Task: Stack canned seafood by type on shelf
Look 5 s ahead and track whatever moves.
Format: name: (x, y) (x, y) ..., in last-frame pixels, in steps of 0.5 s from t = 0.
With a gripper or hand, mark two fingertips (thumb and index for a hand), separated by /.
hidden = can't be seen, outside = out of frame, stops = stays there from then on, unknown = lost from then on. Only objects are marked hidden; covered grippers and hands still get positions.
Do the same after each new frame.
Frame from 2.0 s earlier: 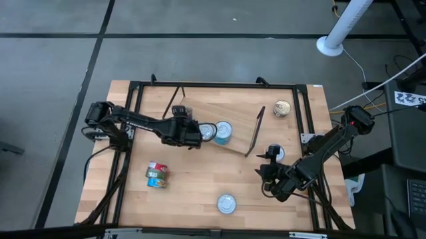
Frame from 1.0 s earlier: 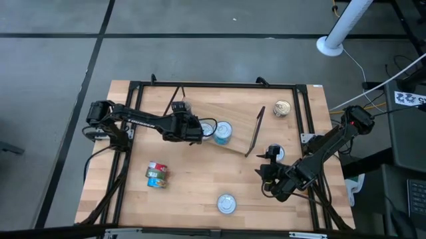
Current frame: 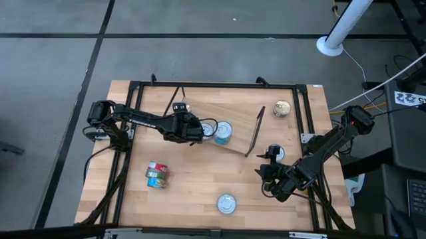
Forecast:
robot's left gripper: (184, 111)/(185, 120) (185, 113)/(185, 124) (186, 114)/(186, 125) (191, 125)/(190, 137) (197, 141)/(200, 153) (195, 159)/(197, 172) (171, 179)/(170, 193) (159, 179)/(157, 192) (159, 177)/(157, 190) (159, 179)/(158, 188) (164, 185)/(163, 192)
robot's right gripper: (255, 169)/(257, 156) (255, 169)/(257, 156) (255, 170)/(257, 156) (258, 175)/(258, 161) (254, 178)/(254, 164) (251, 176)/(252, 162) (248, 176)/(248, 162) stops

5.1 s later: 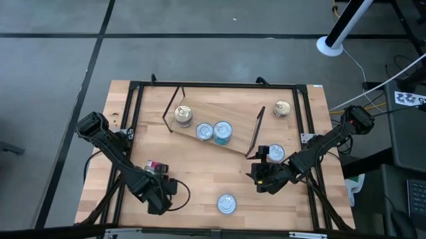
blue-label can: hidden (191, 175) (214, 150) (218, 133) (222, 124) stops
robot's left gripper: (168, 186)/(167, 193) (191, 171)/(191, 178) (213, 149)/(213, 156) (223, 131)/(223, 138) (221, 124)/(220, 131) (223, 127)/(222, 133) stops

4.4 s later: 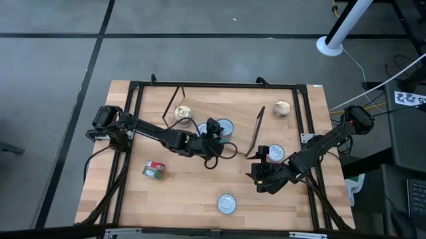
robot's left gripper: (224, 129)/(221, 137) (225, 125)/(222, 134) (222, 126)/(219, 135) (222, 134)/(218, 144) (220, 169)/(218, 181) (220, 196)/(214, 205) (222, 200)/(215, 206) (221, 200)/(215, 204) (221, 200)/(215, 202) (221, 201)/(214, 202) (223, 197)/(219, 198)

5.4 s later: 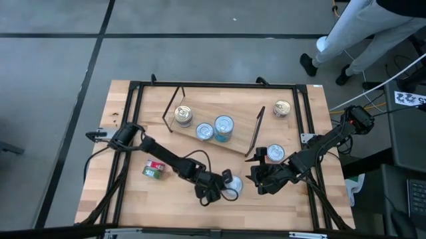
silver pull-tab can: (232, 185) (234, 177) (234, 173) (239, 171) (240, 169) (238, 164) (237, 157) (238, 147) (238, 141) stops
robot's left gripper: (225, 189)/(225, 190) (228, 183)/(227, 183) (229, 180)/(229, 180) (234, 179)/(234, 179) (235, 177)/(235, 177) (233, 172)/(233, 172) (233, 166)/(233, 166) (235, 156)/(235, 156) (235, 147)/(235, 147) (236, 145)/(235, 146) (237, 147)/(235, 151)
robot's right gripper: (246, 176)/(246, 162) (246, 176)/(246, 162) (245, 176)/(245, 162) (246, 176)/(246, 161) (248, 175)/(247, 160) (249, 175)/(248, 160) (249, 175)/(248, 160) (249, 175)/(248, 160) (249, 175)/(248, 160) (249, 175)/(248, 160) (254, 179)/(253, 164)

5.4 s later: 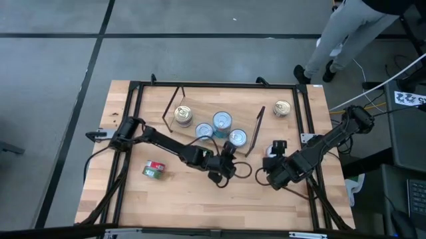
silver pull-tab can: (275, 153) (275, 153) (275, 153) (274, 154) (271, 157) (267, 161) (263, 165) (258, 170) (253, 174) (249, 175) (247, 176)
human hand: outside outside outside outside outside outside (397, 38)/(397, 48) (407, 31)/(408, 39) (402, 30)/(402, 38) (378, 22)/(377, 30) (364, 16)/(363, 24)
robot's left gripper: (236, 158)/(233, 163) (235, 162)/(233, 166) (235, 162)/(233, 166) (235, 162)/(233, 166) (235, 162)/(233, 166) (235, 162)/(233, 166) (241, 169)/(239, 173) (246, 172)/(243, 177) (247, 177)/(244, 181) (245, 180)/(242, 184) (244, 179)/(241, 182)
robot's right gripper: (271, 168)/(271, 154) (278, 163)/(278, 150) (280, 166)/(280, 153) (278, 165)/(277, 156) (277, 163)/(277, 160) (271, 169)/(271, 168) (263, 175)/(263, 175) (259, 180)/(259, 180) (255, 183)/(255, 183) (249, 186)/(249, 186) (248, 186)/(248, 186)

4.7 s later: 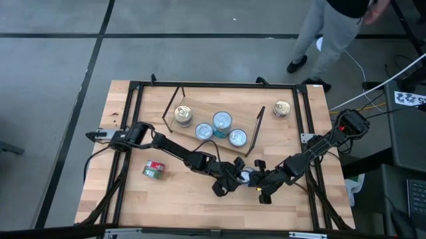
human hand: (365, 15)/(365, 23) (363, 16)/(361, 24) (360, 17)/(358, 25) (358, 18)/(356, 26) (357, 17)/(354, 25) (356, 18)/(353, 26) (355, 17)/(353, 26) (355, 17)/(353, 26) stops
robot's right gripper: (249, 186)/(249, 186) (248, 186)/(248, 186) (248, 186)/(248, 186) (248, 186)/(248, 186) (248, 186)/(248, 186) (248, 186)/(248, 186) (249, 189)/(248, 184) (251, 188)/(250, 183) (254, 185)/(253, 179) (257, 182)/(257, 177) (258, 183)/(257, 177)

